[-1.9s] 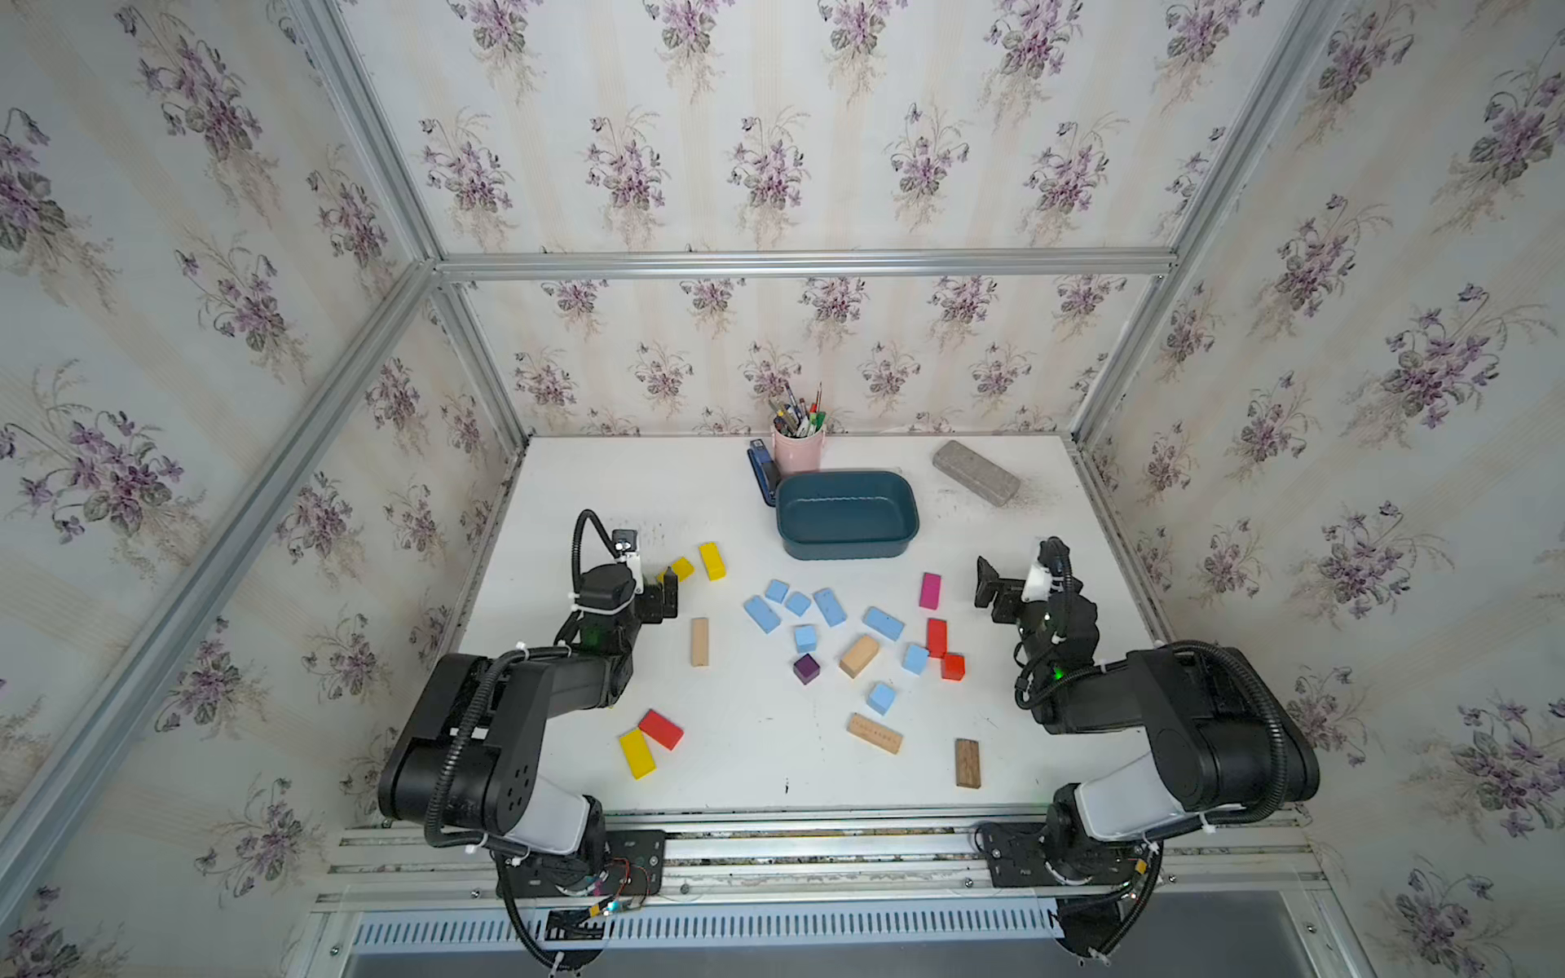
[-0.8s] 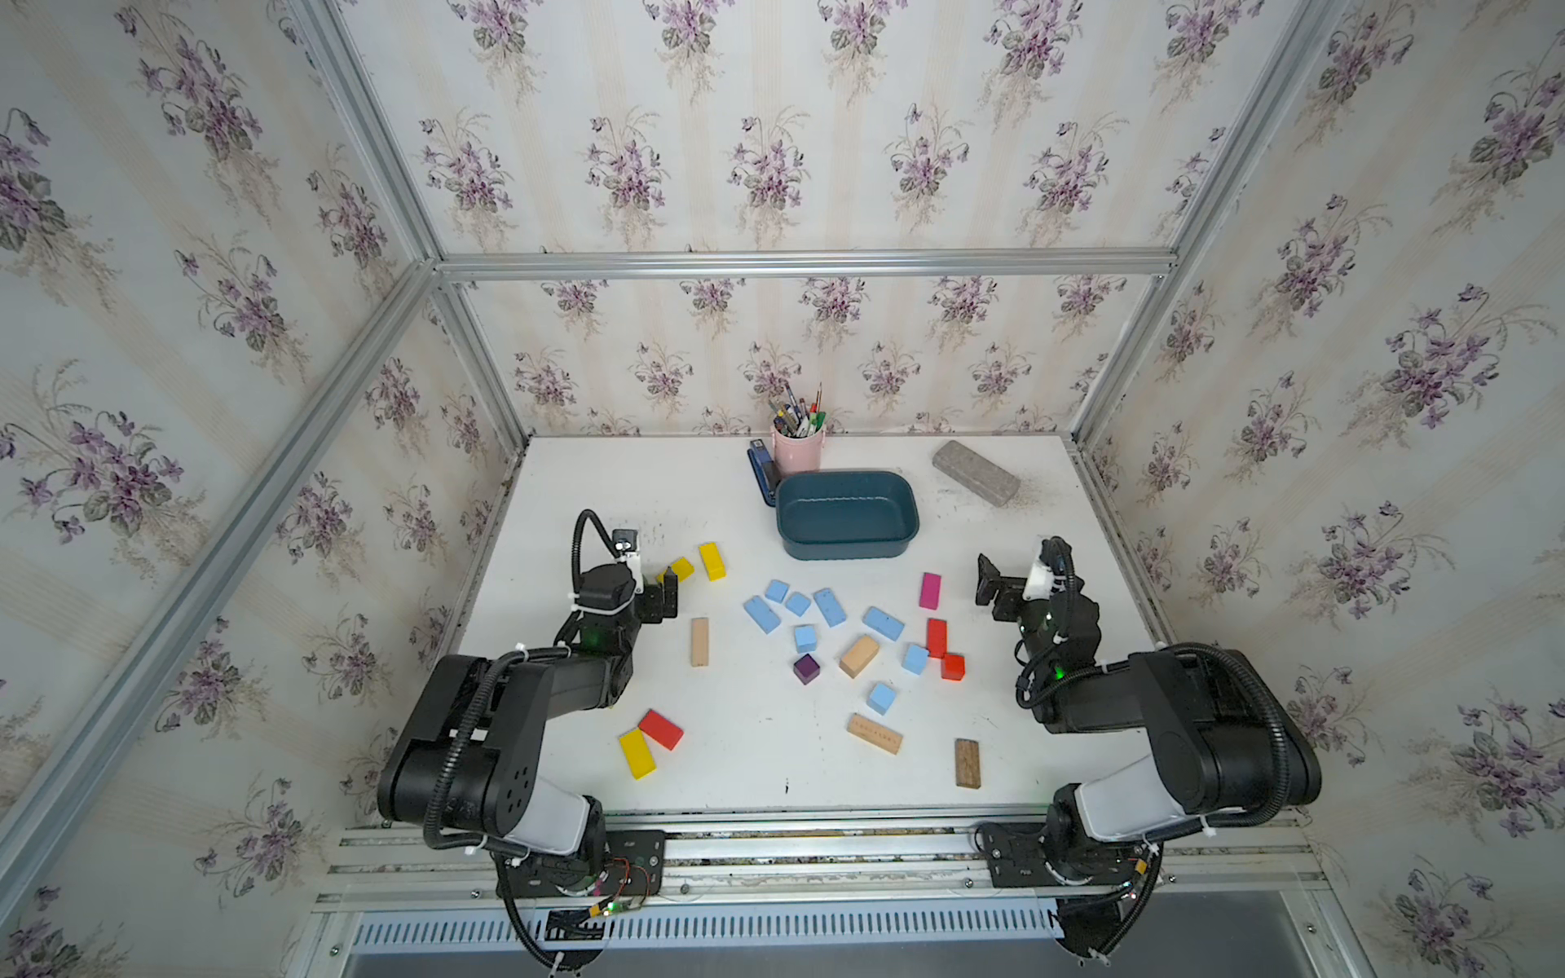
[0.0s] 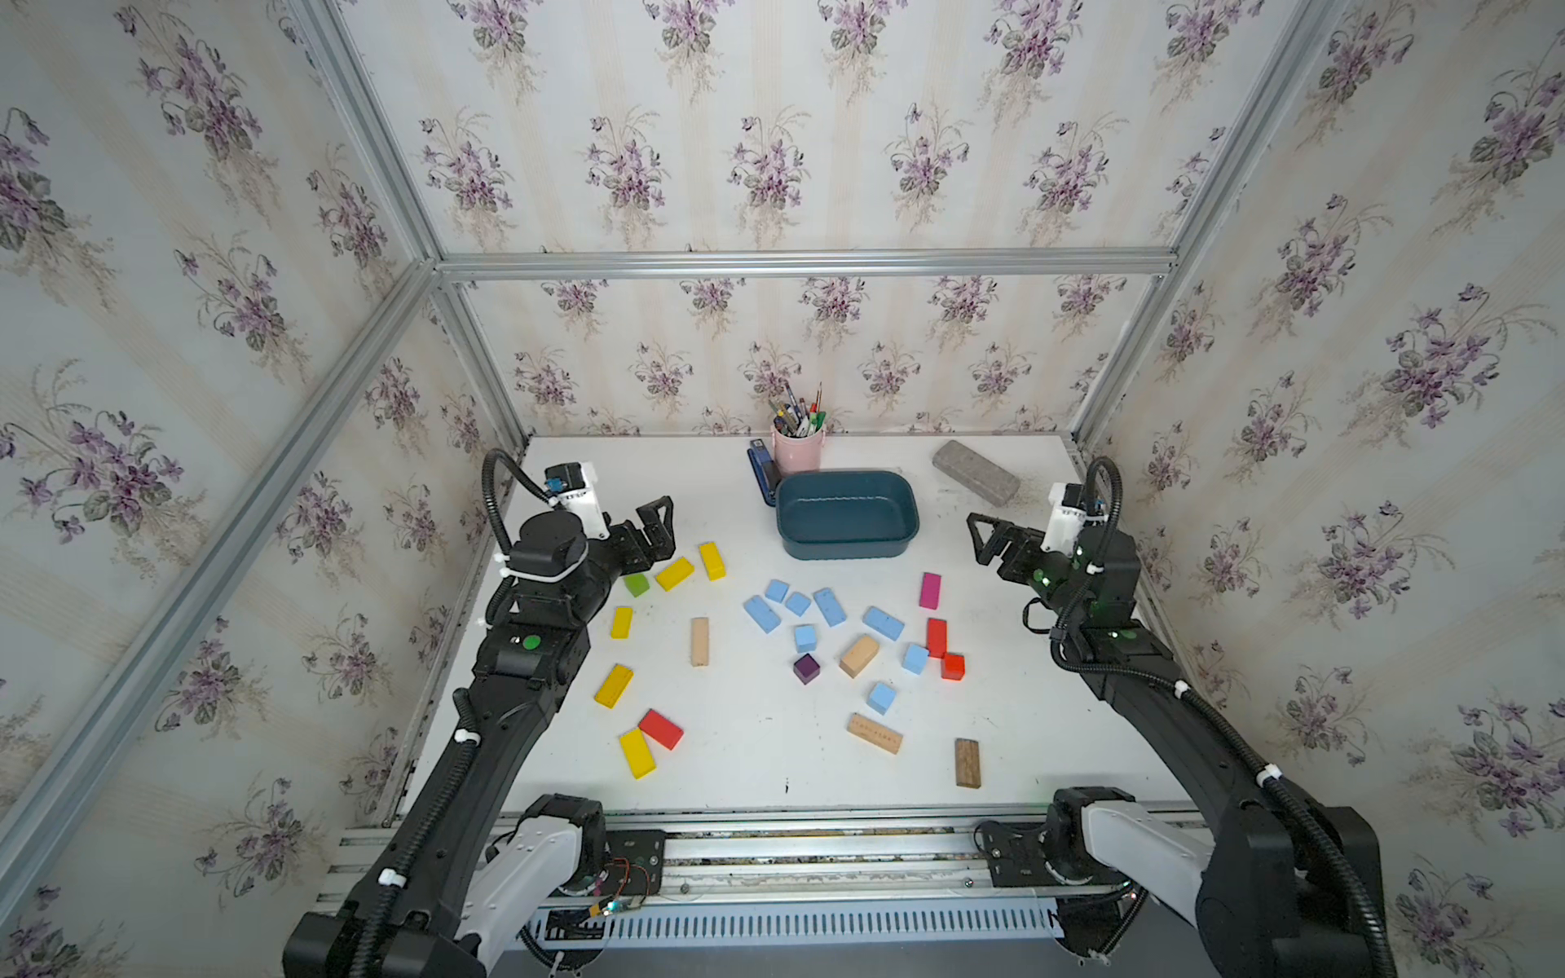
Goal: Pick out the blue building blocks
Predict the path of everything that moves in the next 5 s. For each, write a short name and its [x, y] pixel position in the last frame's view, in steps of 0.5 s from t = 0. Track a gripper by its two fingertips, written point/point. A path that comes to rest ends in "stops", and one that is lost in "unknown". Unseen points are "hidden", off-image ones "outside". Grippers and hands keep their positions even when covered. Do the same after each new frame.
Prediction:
left gripper: [643, 509]/[670, 499] [680, 566]/[713, 572] [728, 628]/[764, 642] [733, 650]/[771, 661] [731, 653]/[770, 663] [733, 653]/[772, 663] [734, 653]/[773, 663] [729, 653]/[765, 660] stops
right gripper: [968, 516]/[978, 560] [920, 591]/[921, 633] [906, 622]/[906, 664] [899, 636]/[901, 673] [894, 641]/[900, 676] [891, 647]/[900, 676] [888, 653]/[897, 675] [866, 592]/[868, 614] [824, 516]/[829, 538] [802, 502]/[809, 522] [795, 499]/[805, 518]

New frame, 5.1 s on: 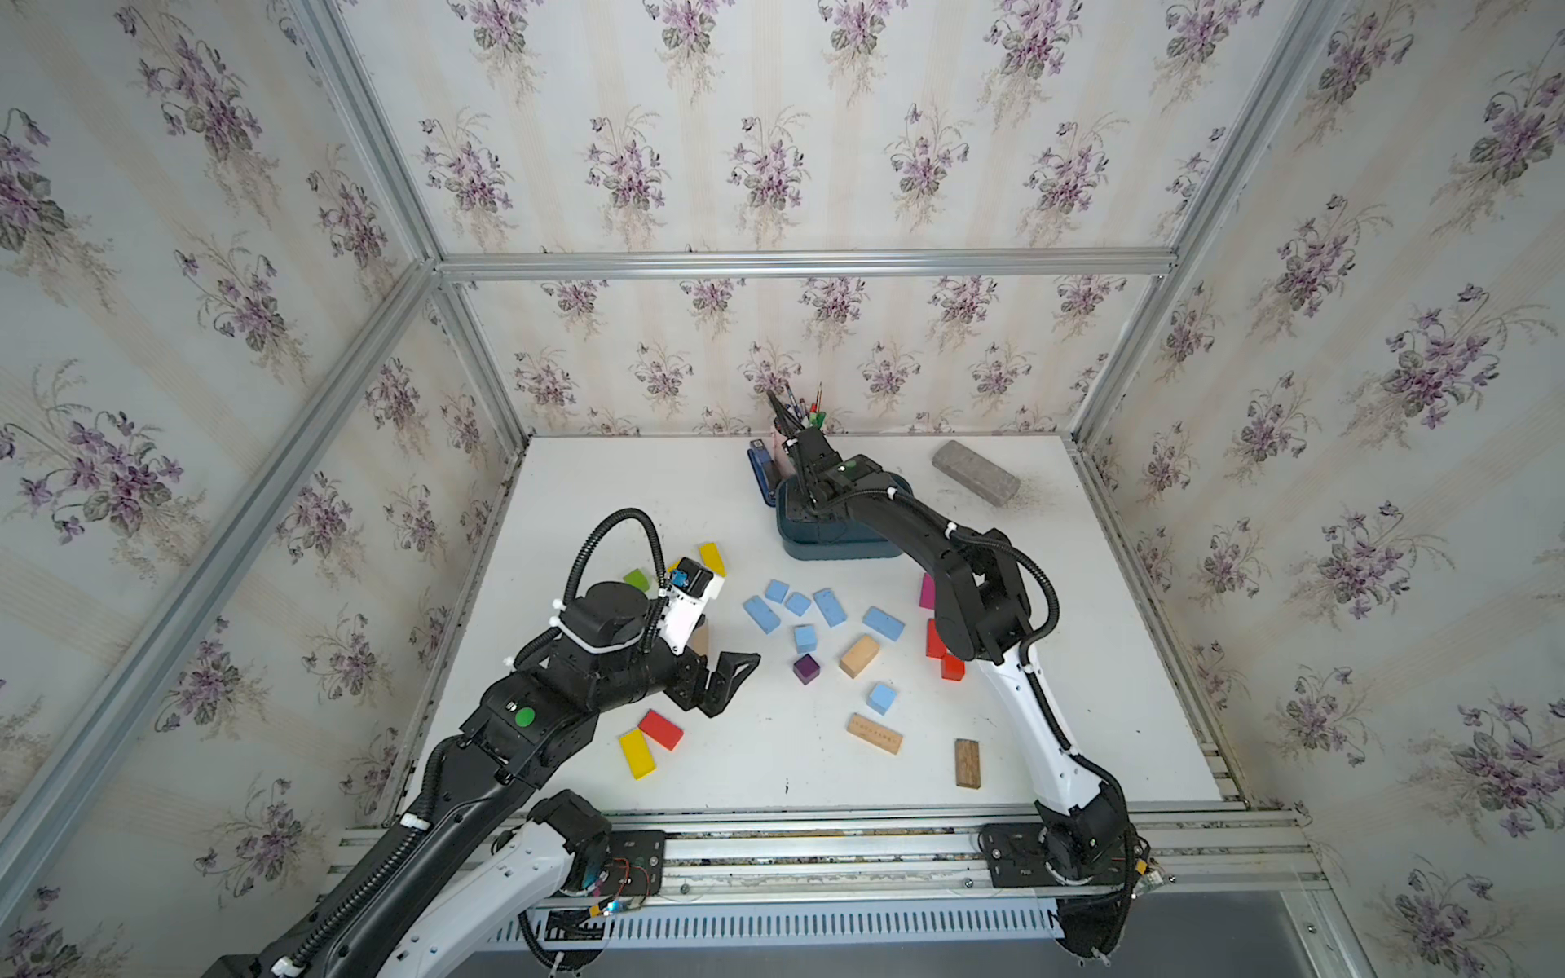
left gripper: [724, 653]/[760, 658] [724, 653]/[760, 658] [722, 649]/[758, 654] [731, 632]/[762, 641] [794, 613]/[800, 650] [822, 617]/[822, 654] [822, 623]/[824, 655] [816, 627]/[817, 652] [823, 616]/[823, 638] [848, 567]/[849, 589] [855, 512]/[859, 532]
right gripper: [795, 499]/[805, 518] [792, 496]/[807, 518] [803, 443]/[805, 478] [855, 511]/[859, 550] [888, 583]/[904, 622] [897, 603]/[920, 644] [900, 614]/[924, 655] stops

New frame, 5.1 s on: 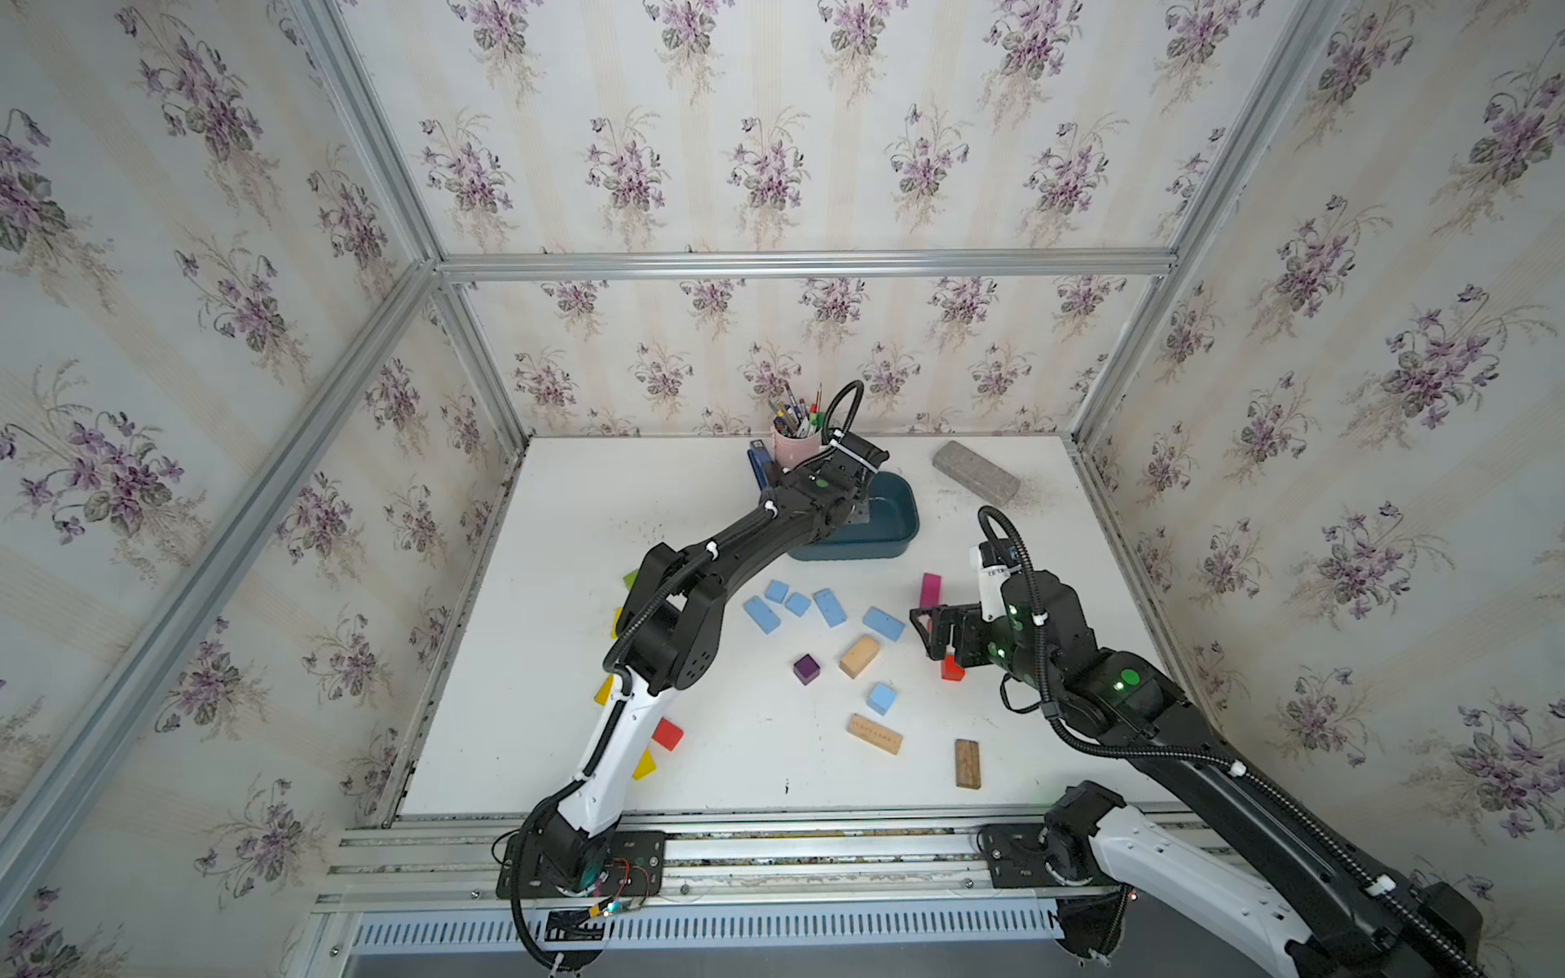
left gripper: [856, 501]/[861, 521] [839, 504]/[846, 523] [826, 499]/[841, 518] [839, 458]/[850, 486] [811, 524]/[813, 560] [796, 576]/[797, 610] [789, 596]/[793, 627] [783, 601]/[788, 628] [780, 606]/[785, 625] [783, 596]/[787, 615] [807, 551]/[810, 570]

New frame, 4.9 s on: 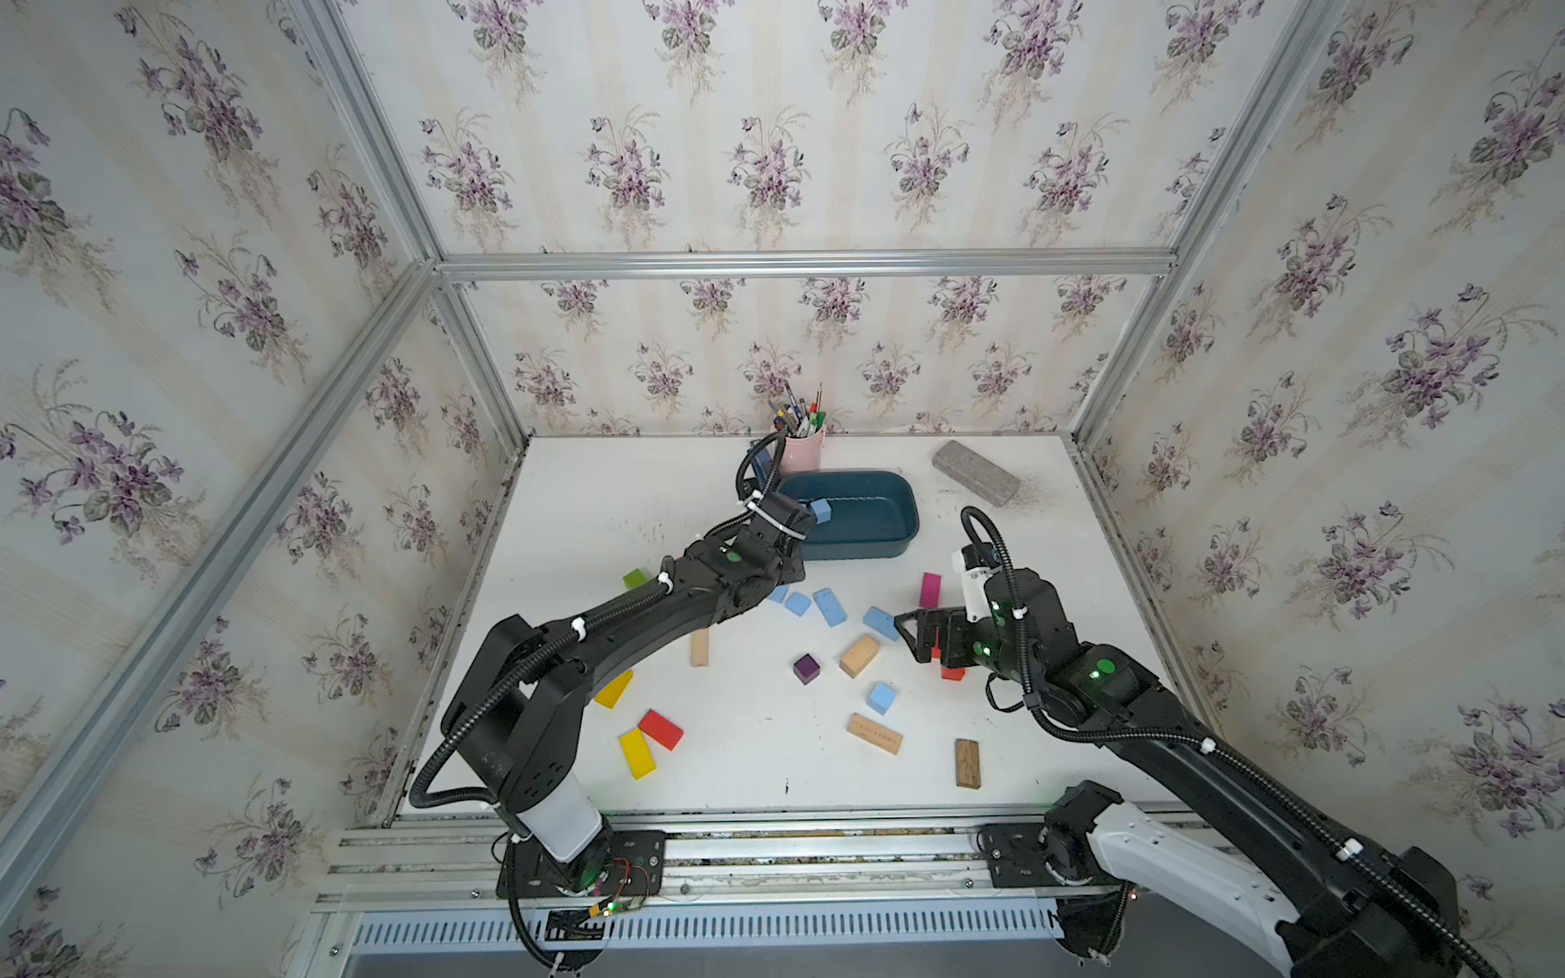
left gripper: [795, 562]/[797, 582] [858, 503]/[862, 523] [888, 495]/[893, 514] [893, 501]/[897, 518] [890, 494]/[907, 516] [907, 433]/[919, 469] [837, 515]/[837, 560] [785, 572]/[772, 623] [769, 609]/[790, 627] [772, 627]/[808, 636] [768, 645]/[809, 659]
right gripper: [893, 616]/[919, 660] [905, 612]/[930, 656] [916, 611]/[937, 655] [922, 611]/[939, 655] [922, 611]/[939, 655] [919, 611]/[939, 655] [904, 608]/[916, 652] [881, 606]/[893, 648] [871, 605]/[883, 644] stops

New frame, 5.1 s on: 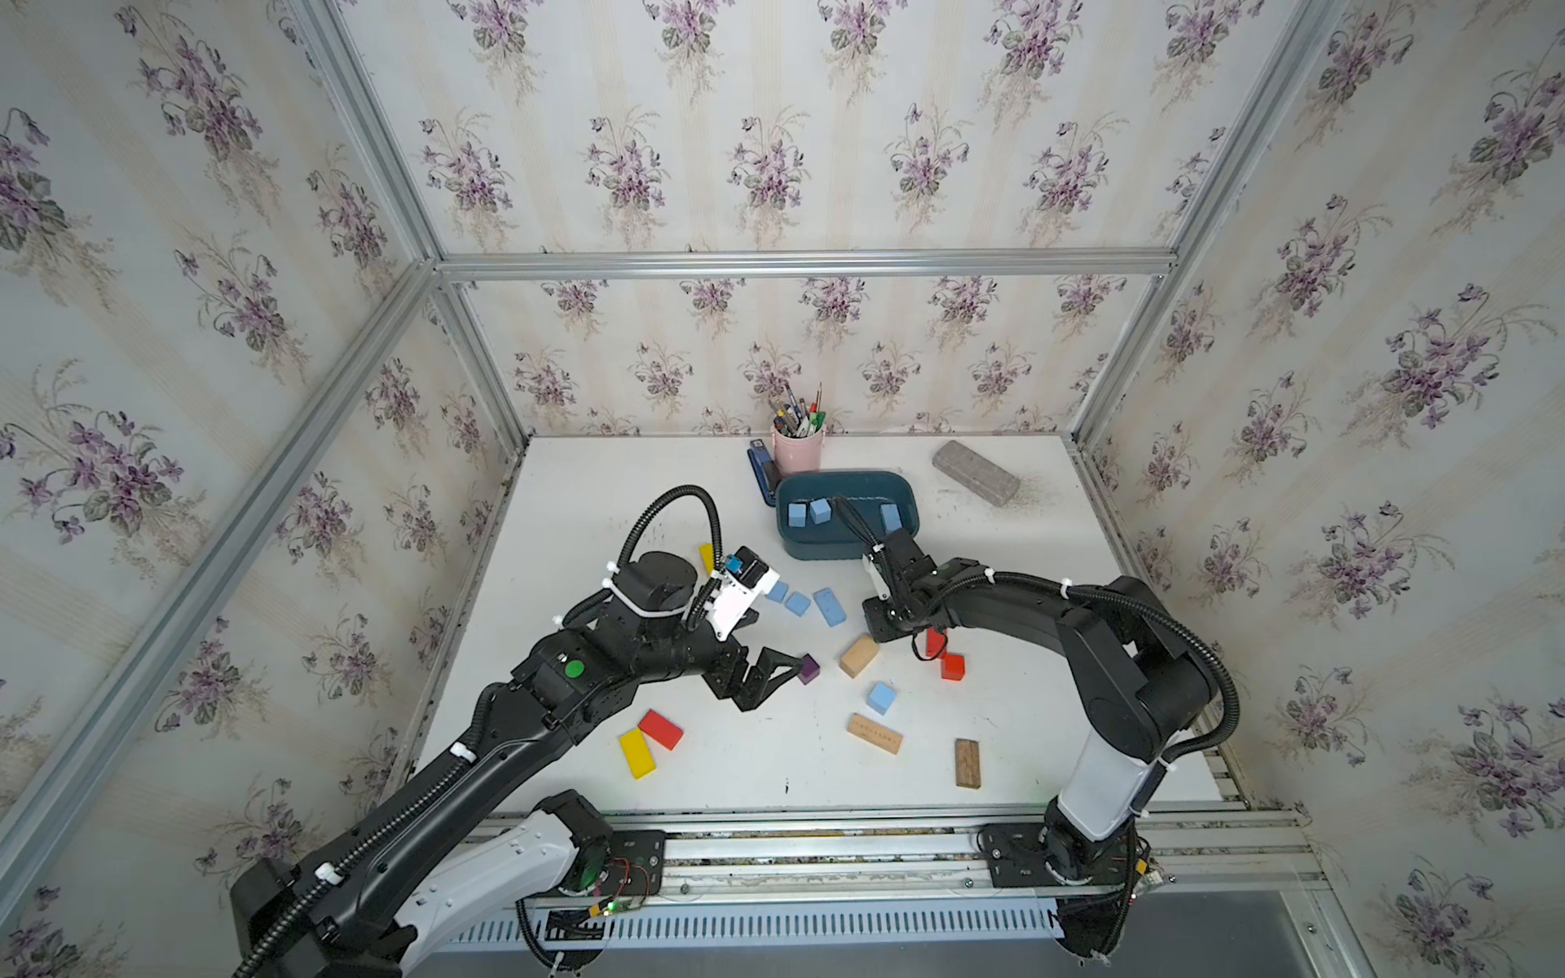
left gripper: [768, 648]/[809, 663] [751, 660]/[792, 670] stops
right gripper: [866, 609]/[878, 636] [858, 565]/[868, 589] [856, 530]/[867, 551] [856, 502]/[868, 517] [866, 496]/[878, 511] [851, 486]/[864, 511] [832, 494]/[837, 529] [821, 572]/[830, 611] [818, 601]/[833, 639] [814, 597]/[828, 630] [812, 596]/[824, 623]

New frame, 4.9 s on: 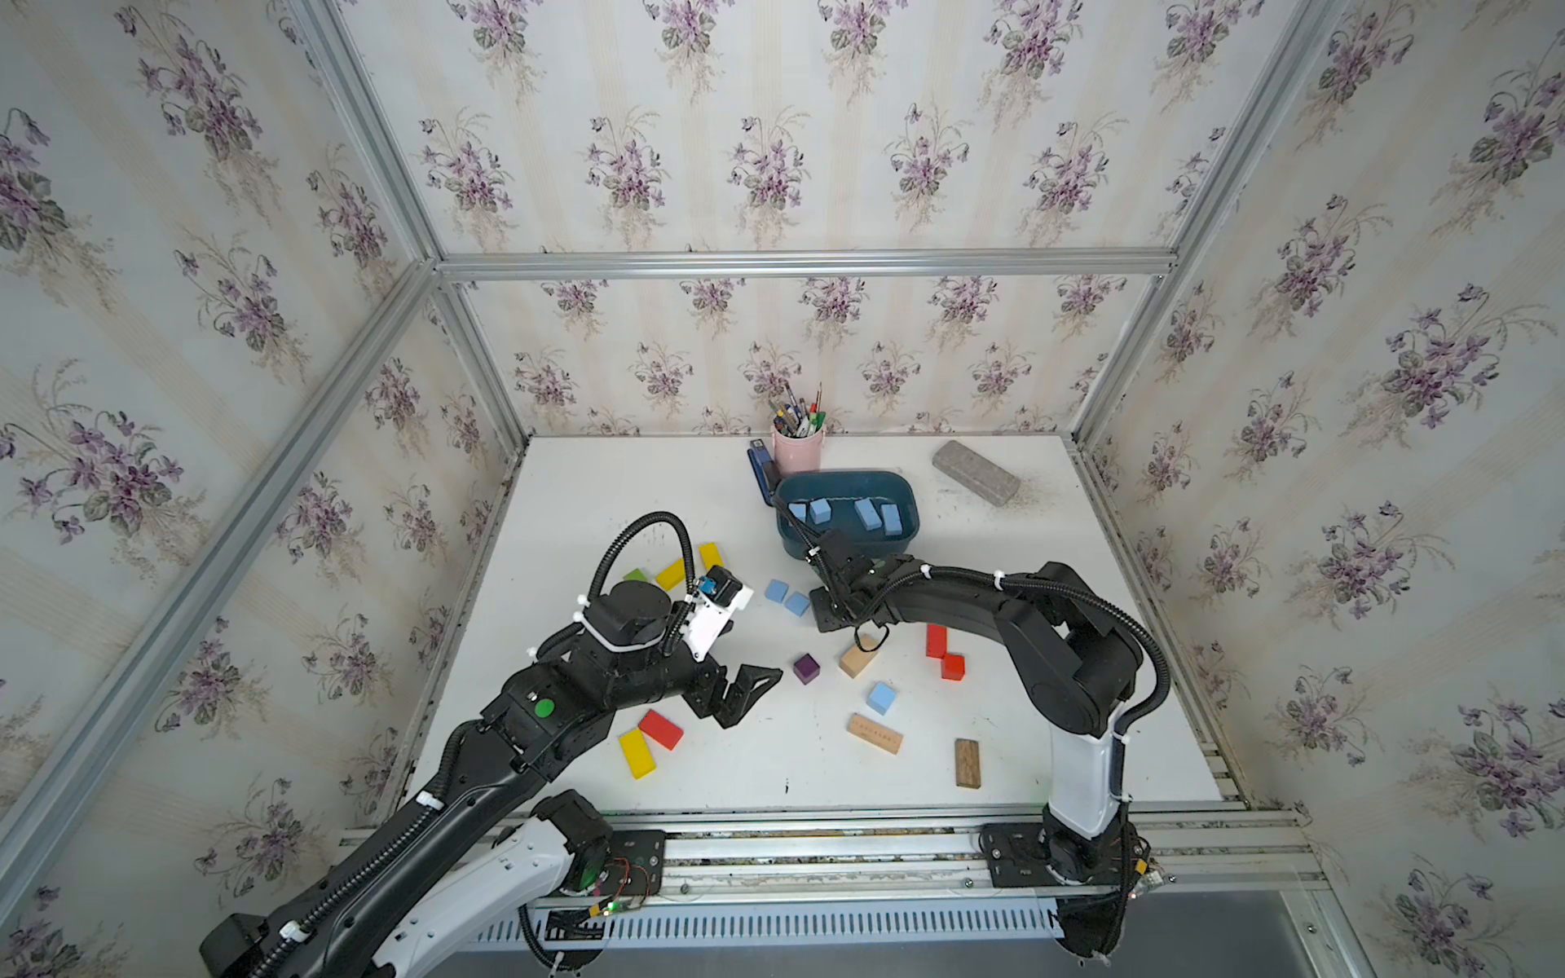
left gripper: [743, 665]/[782, 672] [743, 665]/[782, 670] [743, 665]/[782, 670] [741, 665]/[780, 670] [741, 665]/[780, 670] [750, 652]/[788, 662] [812, 655]/[828, 679] [894, 675]/[869, 722] [916, 683]/[889, 724] stops
right gripper: [812, 599]/[824, 626] [815, 574]/[824, 601] [825, 529]/[833, 552] [835, 507]/[845, 527] [838, 485]/[844, 517] [858, 519]/[866, 556] [895, 568]/[903, 609] [925, 585]/[934, 628] [932, 603]/[942, 646] stops

